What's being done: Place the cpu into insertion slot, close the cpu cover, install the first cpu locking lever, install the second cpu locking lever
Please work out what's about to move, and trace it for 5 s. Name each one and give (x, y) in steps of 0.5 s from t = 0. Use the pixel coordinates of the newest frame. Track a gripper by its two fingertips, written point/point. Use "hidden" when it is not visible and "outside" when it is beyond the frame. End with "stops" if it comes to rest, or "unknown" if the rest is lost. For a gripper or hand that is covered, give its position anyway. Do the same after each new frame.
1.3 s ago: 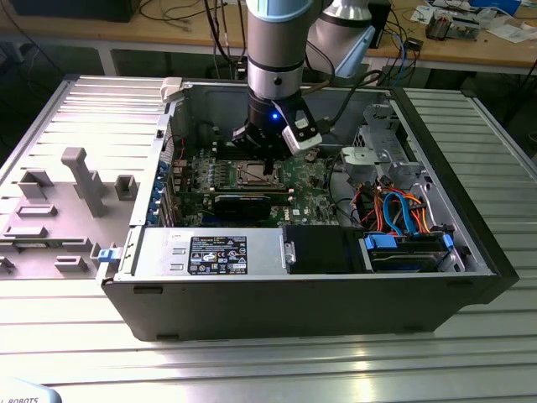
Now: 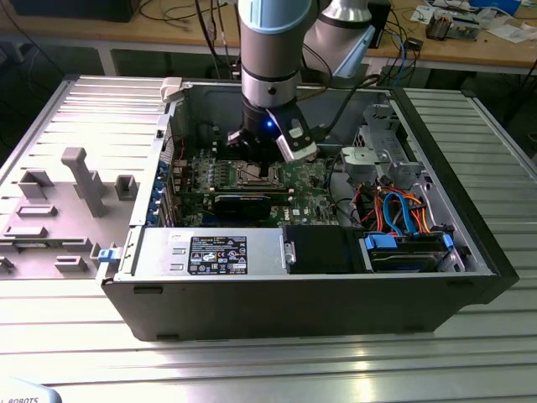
gripper: (264, 174)/(264, 174) (262, 178)/(262, 178) (255, 180)/(255, 180) (249, 182)/(249, 182) (248, 180)/(248, 180) (247, 183)/(247, 183) (242, 183)/(242, 183) stops

